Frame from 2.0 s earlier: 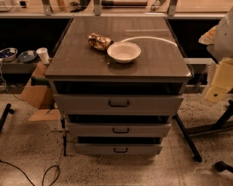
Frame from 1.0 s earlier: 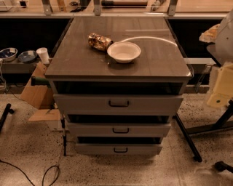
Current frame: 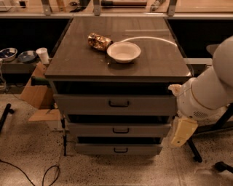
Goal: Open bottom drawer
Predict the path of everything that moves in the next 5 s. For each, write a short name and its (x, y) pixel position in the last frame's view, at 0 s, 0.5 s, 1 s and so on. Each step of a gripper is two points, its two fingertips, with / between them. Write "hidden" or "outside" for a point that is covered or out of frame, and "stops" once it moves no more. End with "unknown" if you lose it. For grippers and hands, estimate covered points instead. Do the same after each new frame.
white robot gripper with tan fingers: (169, 87)/(173, 145) (160, 101)/(162, 153) (156, 114)/(156, 160) (157, 126)/(158, 170) (157, 130)/(157, 175) (153, 135)/(153, 179) (140, 143)/(142, 185) (130, 147)/(130, 185) (122, 148)/(120, 183) (118, 148)/(113, 180) (119, 148)/(112, 178)

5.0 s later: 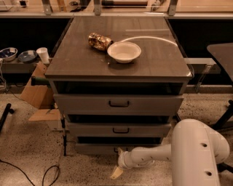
white robot gripper with tan fingers: (119, 148)/(112, 178) (123, 145)/(113, 173) (127, 141)/(116, 170) (128, 140)/(116, 168) (128, 141)/(116, 168) (128, 141)/(115, 167) (127, 141)/(114, 166) (126, 141)/(113, 166) (126, 141)/(113, 167) (126, 143)/(115, 169) (126, 146)/(118, 172)

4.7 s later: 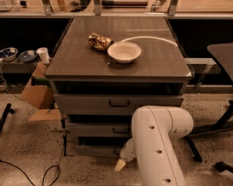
grey drawer with black handle: (119, 147) (119, 149) (119, 150) (119, 151) (119, 151) (119, 153) (119, 154) (119, 155) (119, 156) (119, 158) (119, 160)
white robot gripper with tan fingers: (126, 144)/(116, 170) (126, 147)/(118, 173) (126, 149)/(120, 176) (126, 151)/(120, 179) (125, 151)/(121, 181) (125, 154)/(122, 182) (124, 156)/(124, 184) (124, 158)/(125, 185) (123, 161)/(127, 185) (124, 163)/(129, 185) (128, 167)/(135, 185)

